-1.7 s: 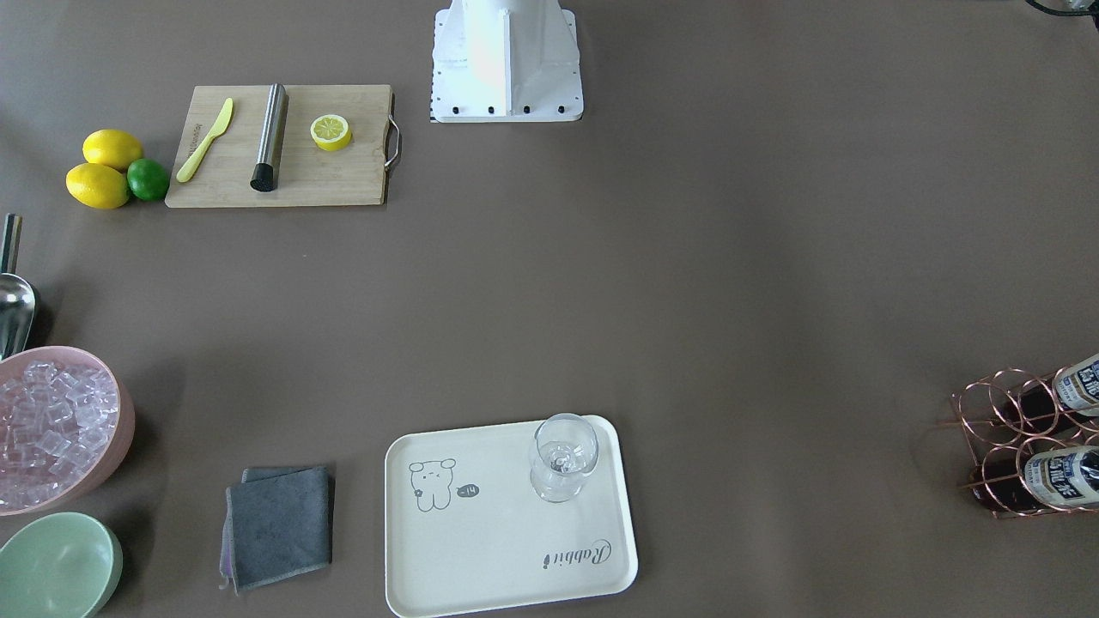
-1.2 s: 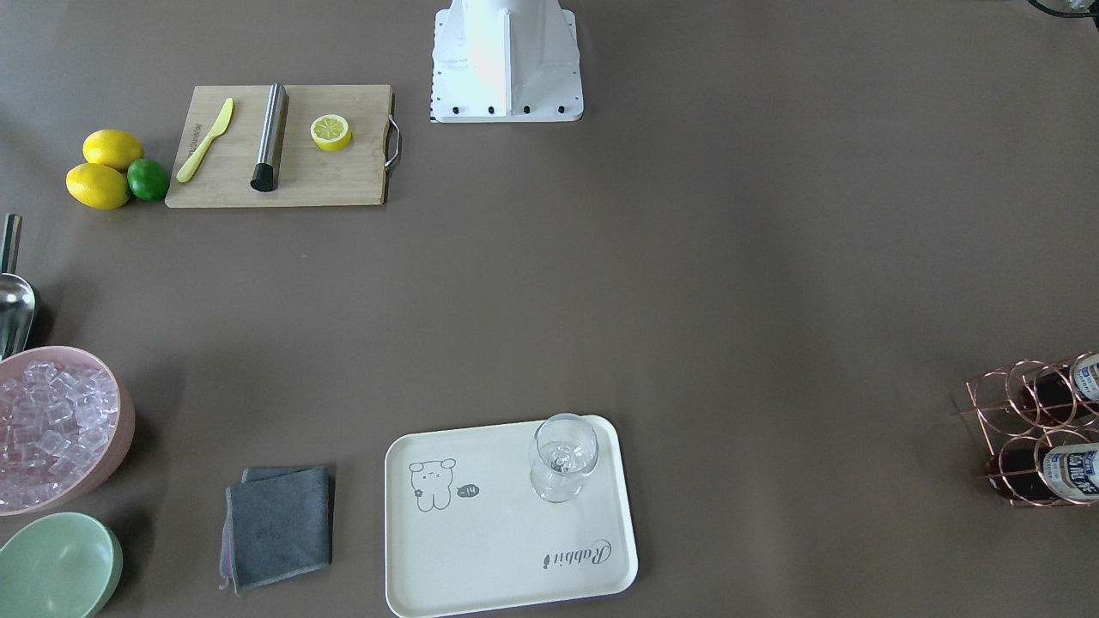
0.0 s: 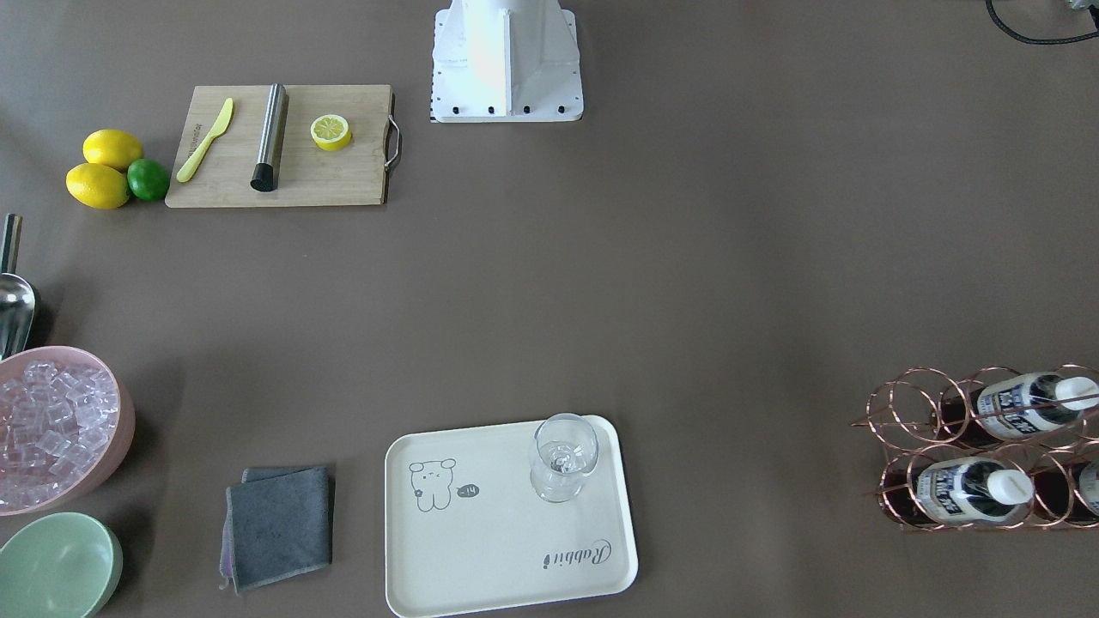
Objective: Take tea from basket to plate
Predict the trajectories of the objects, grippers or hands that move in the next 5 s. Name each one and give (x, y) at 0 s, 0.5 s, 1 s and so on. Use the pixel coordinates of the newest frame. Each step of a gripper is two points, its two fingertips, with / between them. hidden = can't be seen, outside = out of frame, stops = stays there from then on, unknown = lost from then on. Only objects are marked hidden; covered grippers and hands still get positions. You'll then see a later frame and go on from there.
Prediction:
copper wire basket: (1005, 445) (915, 390) (836, 342) (742, 272) (665, 249) (597, 242) (530, 235) (516, 231) (512, 228) stops
tea bottle with white cap: (958, 491) (863, 436) (780, 388) (695, 319) (616, 291) (542, 277) (469, 263) (453, 258) (449, 255) stops
tea bottle with white cap: (1018, 407) (923, 352) (840, 304) (746, 234) (669, 212) (601, 206) (533, 200) (518, 196) (512, 193) stops
tea bottle with white cap: (1090, 488) (1008, 424) (936, 369) (839, 291) (755, 268) (680, 265) (605, 261) (589, 257) (584, 251) (579, 246) (578, 244)
robot's left gripper: outside (1041, 324)/(1028, 302) (921, 244)/(908, 225) (832, 184)/(819, 167) (707, 136)/(696, 119) (613, 124)/(607, 108) (562, 135)/(558, 120) (551, 142)/(548, 128) (545, 147)/(542, 132) (528, 146)/(523, 131) (522, 141)/(517, 126)
robot's right gripper: outside outside outside outside outside outside outside outside (44, 210)/outside (198, 189)/(137, 251) (320, 205)/(259, 263)

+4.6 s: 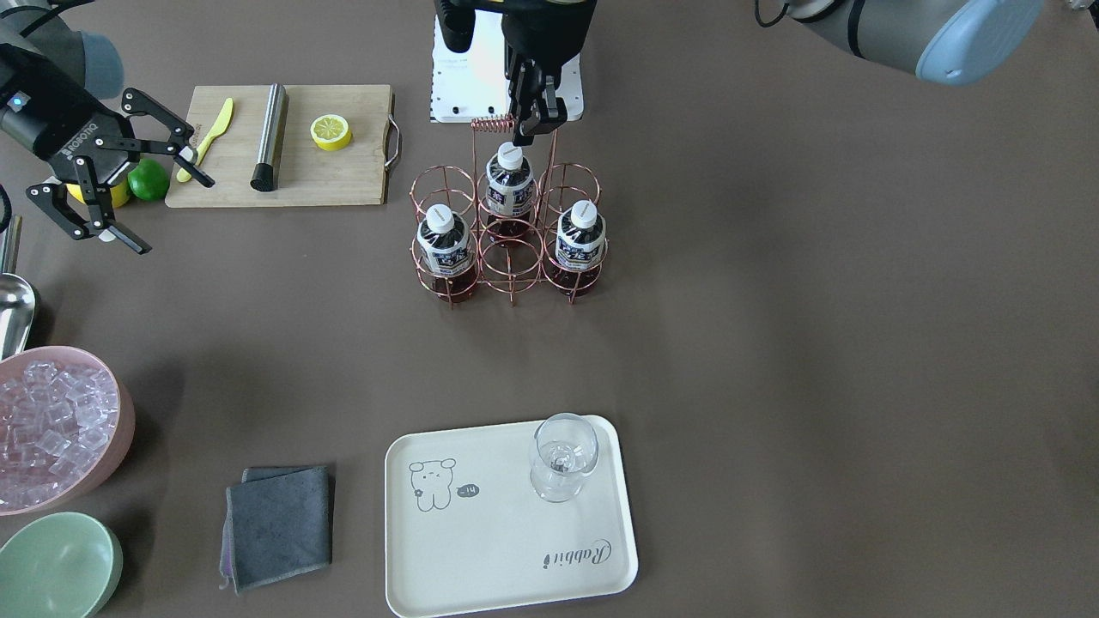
robot's right gripper: (210, 189)/(150, 251) (333, 207)/(272, 265) (399, 211)/(337, 265) (413, 221)/(366, 261) (450, 209)/(408, 244) (467, 200)/(420, 238) (466, 211)/(418, 248) (466, 219)/(419, 254) (457, 233)/(433, 252) (453, 217)/(431, 233) (449, 205)/(425, 223)

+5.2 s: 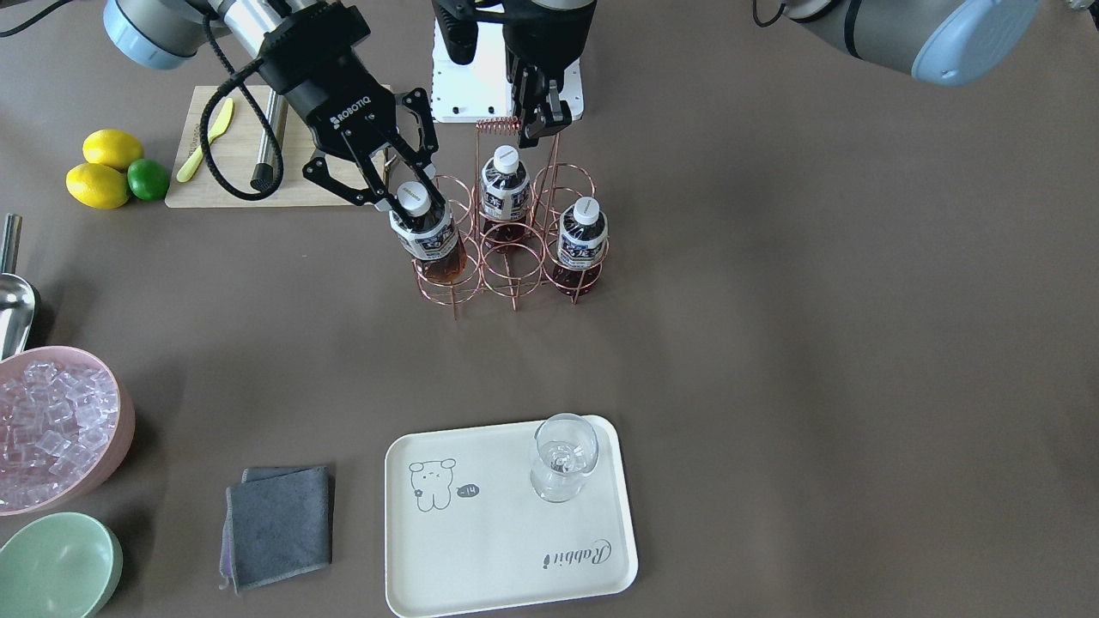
copper wire basket: (508, 228) (507, 230) (505, 231) (511, 237) (521, 245) (566, 270) (682, 306) (801, 342) (871, 352) (941, 363) (1004, 373)
tea bottle with white cap: (428, 232) (372, 291) (317, 350) (333, 419) (400, 496) (430, 511) stops
tea bottle with white cap: (503, 192) (503, 193) (503, 194) (511, 199) (523, 207) (570, 234) (684, 267) (803, 299) (875, 311) (948, 322) (1015, 333)
tea bottle with white cap: (580, 244) (580, 244) (579, 244) (588, 249) (603, 258) (658, 288) (778, 323) (900, 356) (962, 370) (1025, 385) (1082, 399)
robot's left gripper: (531, 146)/(525, 132) (532, 147)/(527, 132) (533, 148)/(528, 133) (542, 153)/(536, 139) (562, 154)/(555, 140) (621, 164)/(613, 148) (769, 206)/(758, 188) (932, 234)/(917, 216) (1069, 233)/(1052, 216) outside outside
robot's right gripper: (440, 204)/(415, 224) (367, 195)/(336, 219) (280, 282)/(242, 305) (295, 449)/(252, 473) (396, 538)/(356, 558) (436, 517)/(400, 533) (443, 511)/(411, 525) (447, 511)/(415, 524) (459, 505)/(418, 521) (481, 481)/(394, 517) (475, 440)/(383, 481)

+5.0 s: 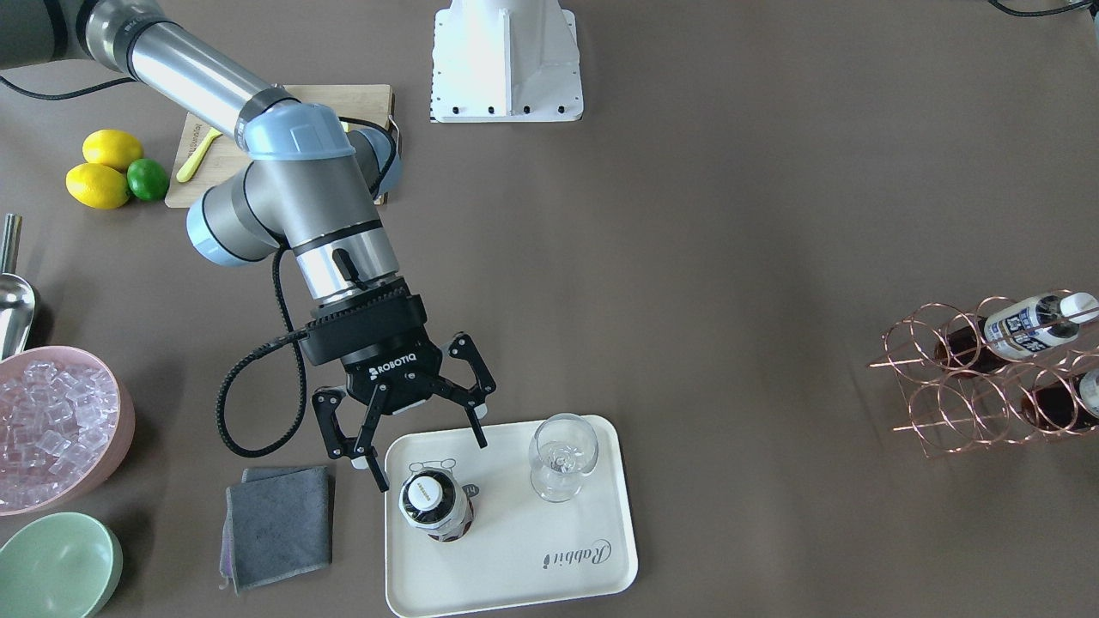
robot's right gripper: (479, 446)/(388, 487) (349, 341)/(252, 376) (164, 298)/(52, 312) outside outside outside outside outside outside outside outside

